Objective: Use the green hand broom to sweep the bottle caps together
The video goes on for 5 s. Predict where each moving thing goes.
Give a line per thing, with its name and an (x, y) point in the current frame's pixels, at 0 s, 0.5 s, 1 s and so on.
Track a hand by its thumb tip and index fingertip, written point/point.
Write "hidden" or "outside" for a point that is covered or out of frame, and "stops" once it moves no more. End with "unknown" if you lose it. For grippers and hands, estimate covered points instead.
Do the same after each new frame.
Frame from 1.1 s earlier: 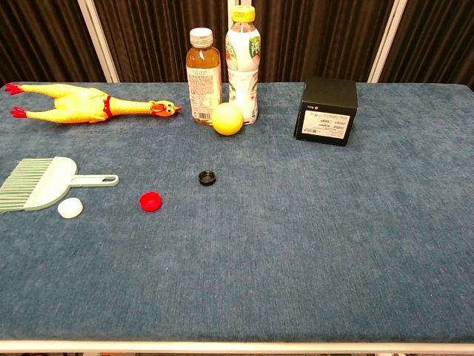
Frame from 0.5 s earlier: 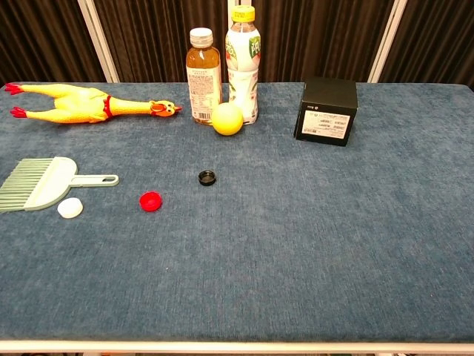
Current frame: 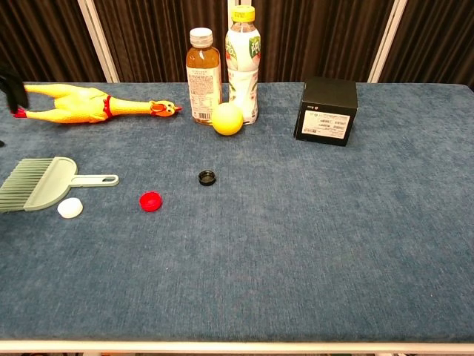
green hand broom: (47, 183) (47, 183) (47, 183) (47, 183) (38, 177) (19, 169) (47, 186) (94, 182) (165, 174) (221, 163) (156, 134)
white bottle cap: (70, 208) (70, 208) (70, 208) (70, 208) (70, 208) (70, 208) (72, 207) (77, 207) hidden hidden (208, 186)
red bottle cap: (150, 201) (150, 201) (150, 201) (150, 201) (150, 201) (150, 201) (150, 201) (154, 201) (173, 202) (211, 201) (213, 201)
five-fingered robot hand: (3, 144)/(15, 112) (61, 175)/(81, 150) (85, 192)/(102, 173) (88, 188)/(102, 173) (76, 176)/(86, 159) (54, 155)/(52, 138) (75, 160)/(70, 147) (125, 156)/(117, 144) (199, 148)/(190, 134) (256, 136)/(245, 124) (184, 111)/(176, 95)

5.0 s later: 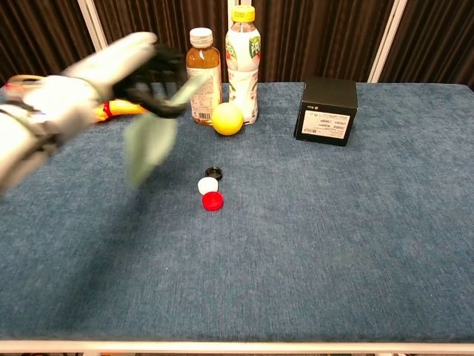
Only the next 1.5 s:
green hand broom: (156, 134) (46, 168) (54, 195) (54, 195)
five-fingered robot hand: (184, 111)/(176, 95) (89, 166)/(99, 142) (84, 190)/(107, 139) outside

